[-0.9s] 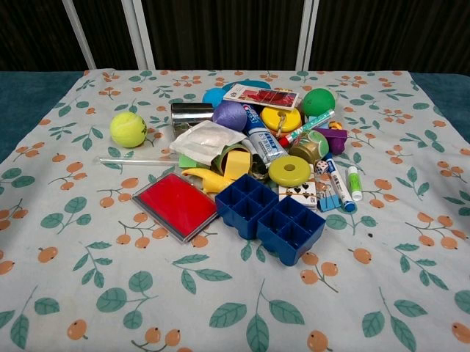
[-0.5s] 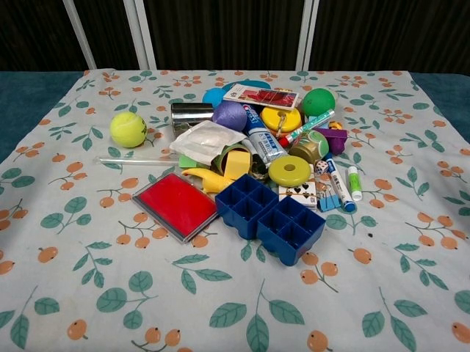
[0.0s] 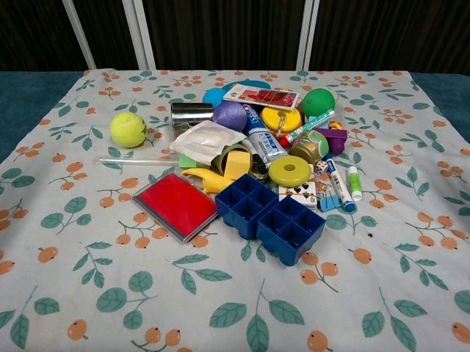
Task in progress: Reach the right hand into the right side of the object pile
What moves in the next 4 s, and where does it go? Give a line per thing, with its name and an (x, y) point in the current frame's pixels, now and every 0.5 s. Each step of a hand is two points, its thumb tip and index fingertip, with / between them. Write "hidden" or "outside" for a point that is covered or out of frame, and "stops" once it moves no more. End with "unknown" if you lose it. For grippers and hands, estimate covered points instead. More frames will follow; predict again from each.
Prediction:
green ball: (319, 104) (319, 104) (319, 104) (319, 104) (319, 104) (319, 105) (320, 105) (322, 94) (317, 63)
black robot hand: outside outside outside (377, 96)/(370, 50) (328, 105)/(328, 75) (313, 110)/(309, 82) (307, 110)/(303, 88) (311, 98)/(305, 77) (305, 67)/(300, 43)

